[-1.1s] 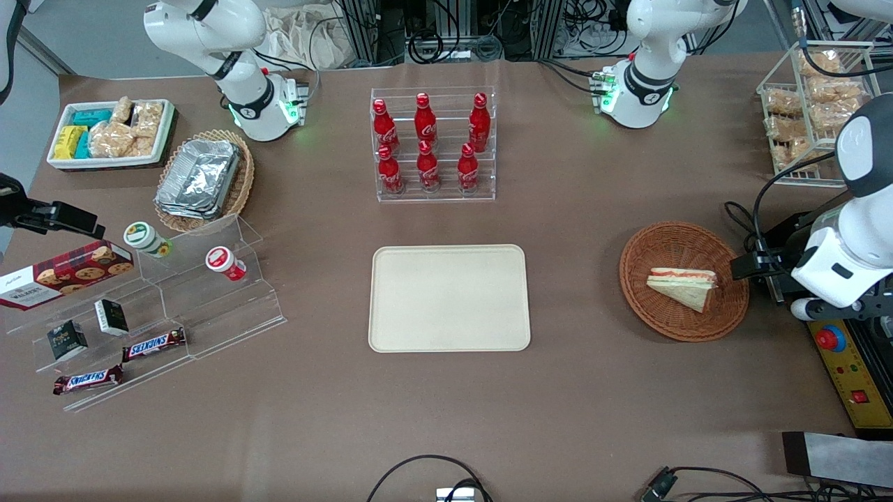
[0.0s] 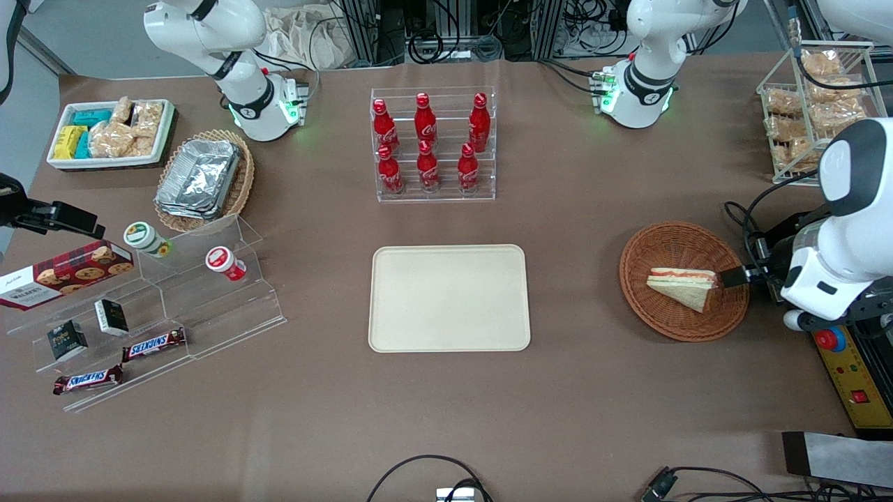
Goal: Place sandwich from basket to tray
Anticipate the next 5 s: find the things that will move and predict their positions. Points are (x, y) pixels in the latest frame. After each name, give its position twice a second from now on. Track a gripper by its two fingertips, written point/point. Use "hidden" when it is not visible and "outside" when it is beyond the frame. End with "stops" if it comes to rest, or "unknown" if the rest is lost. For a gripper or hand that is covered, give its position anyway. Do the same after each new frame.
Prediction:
wrapped triangular sandwich: (684, 286) (684, 286) (684, 286) (684, 286) (684, 286) (691, 282) (709, 272) (689, 266) hidden hidden hidden
gripper: (725, 281)/(773, 268) (708, 298)/(742, 273) (704, 298)/(732, 272) (698, 298)/(724, 272) (689, 296)/(712, 271) (692, 290)/(703, 279) (729, 281)/(736, 276) (710, 270)/(721, 266) (571, 269)/(582, 269) (506, 277)/(515, 278) (485, 291)/(493, 292)

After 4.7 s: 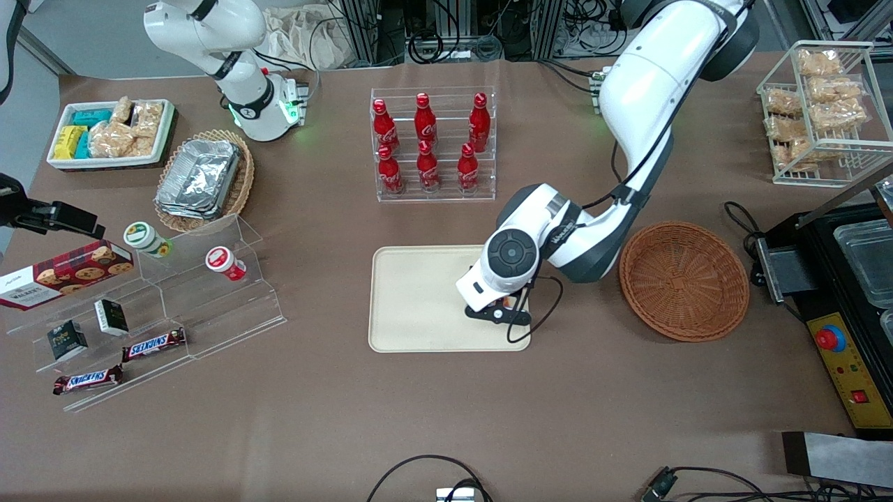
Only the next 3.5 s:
gripper: (494, 282)/(503, 283) (487, 294)/(495, 295) (486, 294)/(513, 297) (524, 287)/(566, 288) (562, 258)/(609, 257) (679, 241)/(735, 239) (728, 235)/(786, 232) (709, 231)/(765, 230)

